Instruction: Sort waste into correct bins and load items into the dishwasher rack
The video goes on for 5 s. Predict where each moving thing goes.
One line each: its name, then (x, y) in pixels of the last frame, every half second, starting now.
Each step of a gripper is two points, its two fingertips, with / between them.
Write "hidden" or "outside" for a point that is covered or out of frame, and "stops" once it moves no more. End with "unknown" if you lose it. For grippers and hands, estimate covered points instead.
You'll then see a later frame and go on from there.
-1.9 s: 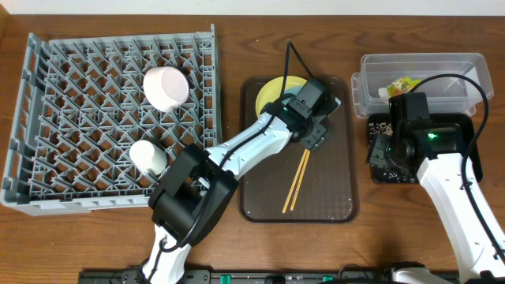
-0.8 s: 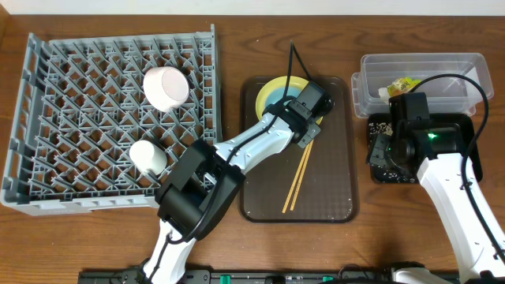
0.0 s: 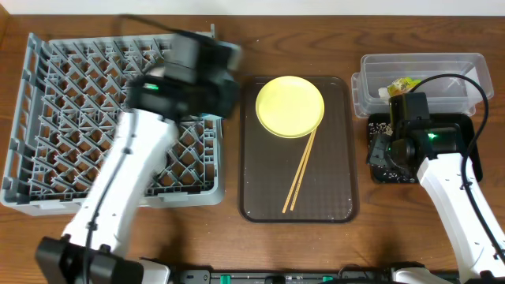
light blue bowl: (207, 98) (168, 98) (160, 106) (152, 114) (148, 117) (147, 117) stops
left gripper: (216, 80)/(223, 89) (170, 80)/(174, 87) (152, 89)/(154, 101) (134, 97)/(134, 114) (125, 98)/(133, 122) (122, 95)/(145, 124) (120, 93)/(151, 126) (120, 93)/(151, 126) (150, 95)/(180, 126) (225, 99)/(252, 126) (273, 132)/(298, 149)
right gripper: (377, 142)/(410, 145) (377, 142)/(410, 145) (377, 141)/(410, 145) (377, 141)/(410, 144) (361, 131)/(391, 135) (334, 116)/(359, 119) (319, 110)/(340, 114) (321, 118)/(342, 123) (337, 125)/(361, 130) (374, 133)/(409, 136) (393, 134)/(425, 142)

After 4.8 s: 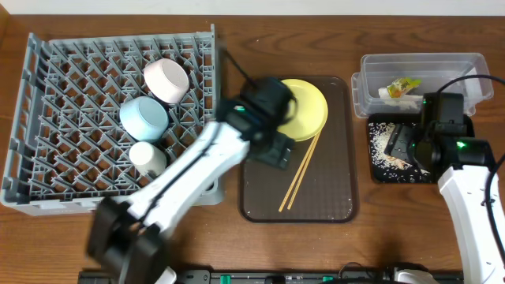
wooden chopstick: (298, 172) (298, 172) (298, 172) (298, 172) (298, 172) (297, 171) (294, 171) (283, 159) (256, 135) (197, 108) (202, 114)
left gripper: (267, 122)/(294, 142) (283, 145)/(305, 160) (294, 160)/(310, 170) (297, 155)/(310, 163) (299, 152)/(311, 159) (299, 154)/(308, 160) (300, 155)/(305, 160) (288, 144)/(293, 148) (257, 123)/(263, 126) (200, 100)/(207, 101) (231, 110)/(242, 114)

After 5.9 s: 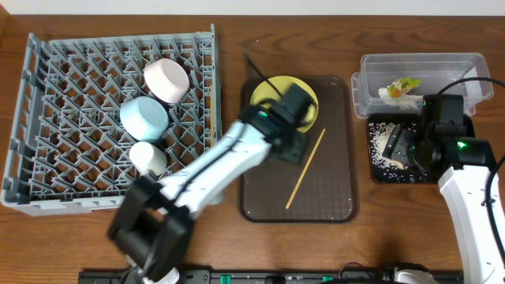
yellow plate: (284, 106) (284, 106) (284, 106) (284, 106) (284, 106) (284, 106) (283, 106) (283, 106) (266, 100) (246, 81) (213, 96)
wooden chopstick: (305, 169) (305, 169) (291, 150) (254, 113) (205, 113) (204, 130) stops
left gripper: (287, 129)/(305, 139) (302, 157)/(314, 165) (292, 143)/(297, 146) (253, 107)/(259, 109) (201, 100)/(208, 100) (207, 107)/(219, 107) (248, 109)/(259, 112) (290, 111)/(300, 117) (294, 101)/(302, 108) (270, 82)/(277, 88) (226, 81)/(231, 87)

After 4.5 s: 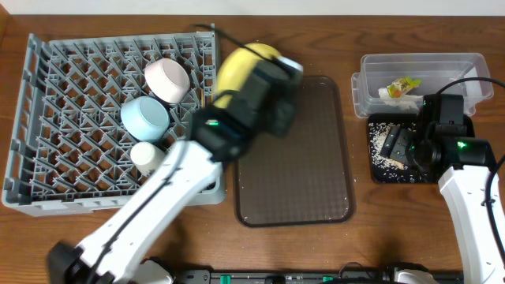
yellow plate: (249, 80) (214, 95) (209, 108) (210, 117) stops
left gripper: (274, 82)/(281, 88) (227, 81)/(233, 87) (205, 80)/(213, 88) (171, 85)/(189, 104) (133, 111)/(165, 133) (120, 153)/(166, 160) (103, 173)/(167, 178) (99, 178)/(167, 183) stops
right gripper: (389, 134)/(422, 143) (389, 134)/(422, 143) (386, 131)/(419, 139) (372, 125)/(407, 130) (365, 131)/(403, 133) (379, 148)/(424, 147) (378, 172)/(431, 168) (377, 176)/(431, 170) (370, 160)/(422, 151) (362, 164)/(409, 159) (362, 164)/(409, 159)

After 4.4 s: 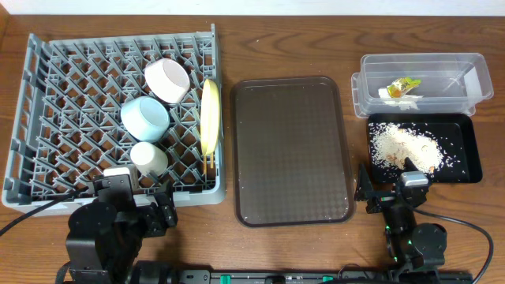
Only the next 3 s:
left gripper: (99, 178)/(167, 183) (99, 181)/(168, 184) (100, 184)/(168, 186) (104, 185)/(170, 185) (120, 174)/(174, 173) (136, 163)/(179, 161) (136, 163)/(179, 161)

